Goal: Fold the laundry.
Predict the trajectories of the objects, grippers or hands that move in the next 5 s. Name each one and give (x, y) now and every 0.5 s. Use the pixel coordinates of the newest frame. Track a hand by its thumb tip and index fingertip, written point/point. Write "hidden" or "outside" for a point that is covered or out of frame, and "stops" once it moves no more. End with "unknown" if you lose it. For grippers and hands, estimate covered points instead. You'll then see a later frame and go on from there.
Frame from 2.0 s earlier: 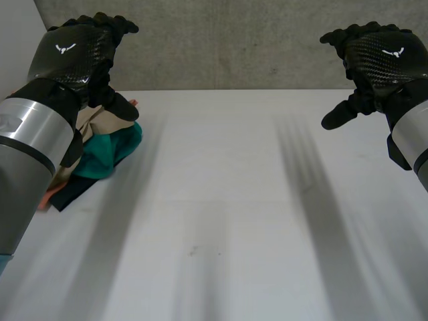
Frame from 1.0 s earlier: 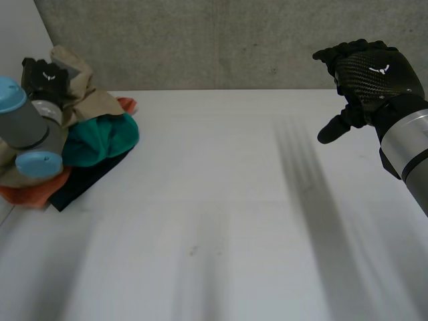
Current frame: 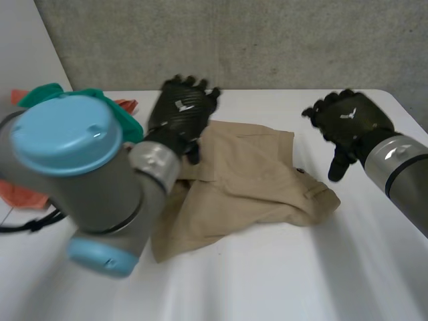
khaki shorts: (229, 182) (228, 180) (233, 174) (253, 191) (253, 209) (261, 175) (256, 40) (249, 131) (246, 167) (244, 165) (246, 169)
left robot hand: (195, 162)/(218, 91) (162, 250)/(185, 195) (171, 200)/(187, 162) (161, 159)/(176, 115) (172, 207)/(190, 156) (184, 227)/(200, 197) outside (154, 193)/(168, 139) (153, 214)/(169, 167) (178, 221)/(195, 182) (179, 213)/(196, 181)
right robot hand: (333, 179)/(304, 113) (329, 225)/(292, 178) (328, 184)/(305, 152) (347, 145)/(323, 112) (327, 190)/(304, 152) (340, 211)/(318, 187) outside (310, 187)/(291, 137) (334, 195)/(312, 151) (329, 203)/(307, 167) (330, 200)/(309, 172)

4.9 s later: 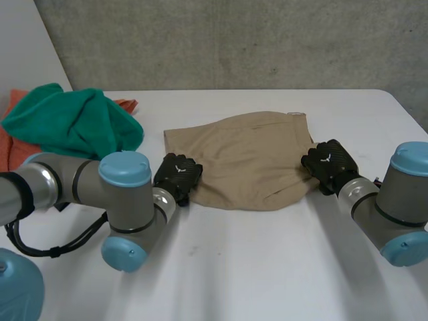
khaki shorts: (245, 162) (251, 197) (255, 213) (258, 199) (260, 186) (269, 185) (272, 188) (264, 193) (261, 196) stops
left robot hand: (185, 203)/(200, 172) (156, 256)/(182, 220) (146, 269)/(176, 227) (165, 224)/(190, 174) (183, 179)/(204, 121) (182, 169)/(202, 108) (195, 175)/(215, 113) (236, 189)/(257, 130) (243, 195)/(264, 135) (237, 194)/(262, 130) (269, 189)/(315, 120)
right robot hand: (324, 192)/(304, 163) (356, 233)/(328, 206) (370, 252)/(339, 223) (357, 237)/(333, 203) (343, 223)/(326, 183) (293, 203)/(276, 172) (266, 190)/(247, 160) (288, 187)/(269, 142) (306, 187)/(287, 132) (315, 190)/(298, 136) (297, 206)/(292, 172)

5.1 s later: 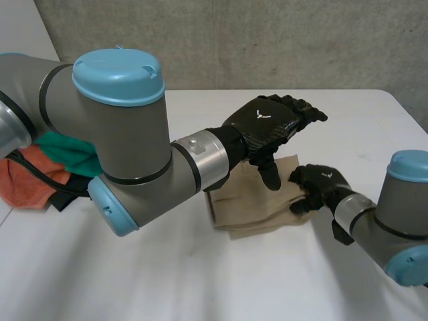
khaki shorts: (259, 196) (374, 128) (399, 130) stops
green towel: (75, 130) (75, 130) (75, 130) (77, 130) (97, 137) (147, 157) (196, 176) (225, 181) (221, 167) (250, 171) (266, 185)
left robot hand: (275, 188)/(326, 118) (280, 169)/(334, 90) (286, 172)/(340, 91) (155, 133)/(181, 88) (84, 115)/(93, 89) (102, 128)/(110, 97) (119, 140)/(128, 105) (132, 145)/(142, 110) (138, 140)/(150, 110) (147, 148)/(162, 108) (172, 177)/(185, 118)
right robot hand: (294, 209)/(291, 179) (403, 129)/(409, 110) outside outside (355, 216)/(324, 157) (339, 229)/(306, 169) (323, 242)/(289, 180) (318, 234)/(287, 179) (329, 195)/(307, 157) (364, 141)/(344, 102) (372, 176)/(352, 114)

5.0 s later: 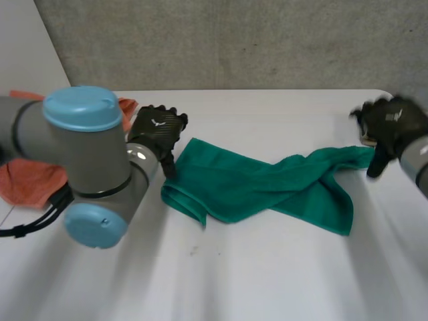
green towel: (266, 185) (266, 185) (266, 185) (261, 181) (267, 179) (267, 182) (267, 183) (267, 79) (254, 118) (251, 204) (253, 184)
left robot hand: (172, 177)/(185, 118) (157, 217)/(165, 169) (161, 218)/(169, 171) (166, 219)/(174, 171) (179, 189)/(184, 169) (171, 195)/(175, 163) (155, 212)/(157, 181) outside (132, 146)/(138, 122) (110, 251)/(126, 227) (144, 155)/(154, 134)
right robot hand: (372, 176)/(352, 114) (329, 241)/(316, 201) (330, 223)/(314, 190) (348, 185)/(335, 160) (374, 164)/(362, 137) (395, 155)/(377, 128) (405, 153)/(385, 127) outside (364, 143)/(358, 120) (405, 232)/(382, 211) (371, 169)/(357, 150)

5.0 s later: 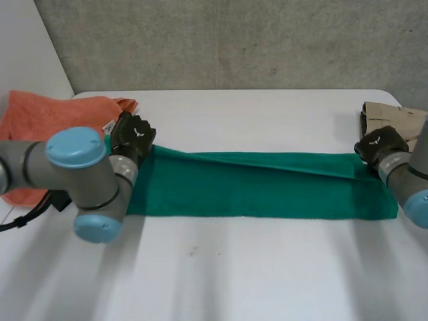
green towel: (253, 184) (253, 178) (253, 178) (278, 181) (274, 187) (246, 188) (247, 190) (234, 191) (228, 192) (226, 193) (224, 194)
left robot hand: (144, 155)/(154, 134) (158, 122)/(173, 86) (153, 169)/(170, 108) (151, 169)/(168, 107) (142, 162)/(159, 96) (153, 160)/(170, 93) (175, 161)/(193, 94) (201, 164)/(215, 99) (219, 167)/(237, 103) (231, 169)/(260, 105) (243, 172)/(284, 108)
right robot hand: (371, 169)/(357, 150) (377, 104)/(370, 52) (373, 206)/(356, 164) (421, 184)/(410, 157) (337, 171)/(313, 143) (257, 204)/(228, 173) (311, 196)/(295, 161) (273, 176)/(262, 123) (255, 182)/(243, 123) (250, 206)/(232, 149) (246, 230)/(222, 174)

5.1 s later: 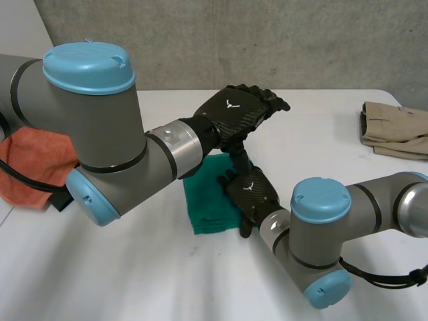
green towel: (224, 194) (240, 165) (340, 85) (404, 119) stops
orange towel: (57, 144) (57, 144) (57, 144) (57, 144) (57, 144) (58, 144) (95, 123) (191, 106) (281, 209) (280, 201) (277, 165)
left robot hand: (245, 173)/(288, 108) (242, 158)/(283, 90) (237, 115)/(272, 34) (226, 126)/(258, 54) (164, 124)/(186, 71) (101, 121)/(114, 88) (93, 100)/(101, 72) (171, 88)/(183, 42) (244, 200)/(265, 136) (240, 216)/(267, 153) (239, 151)/(258, 99)
right robot hand: (245, 235)/(220, 179) (259, 177)/(244, 145) (361, 83)/(351, 48) (418, 137)/(415, 109) (383, 160)/(371, 121) (348, 183)/(328, 132) (329, 196)/(304, 137) (336, 193)/(314, 131) (357, 196)/(336, 135) (376, 210)/(345, 159) (363, 164)/(345, 130)

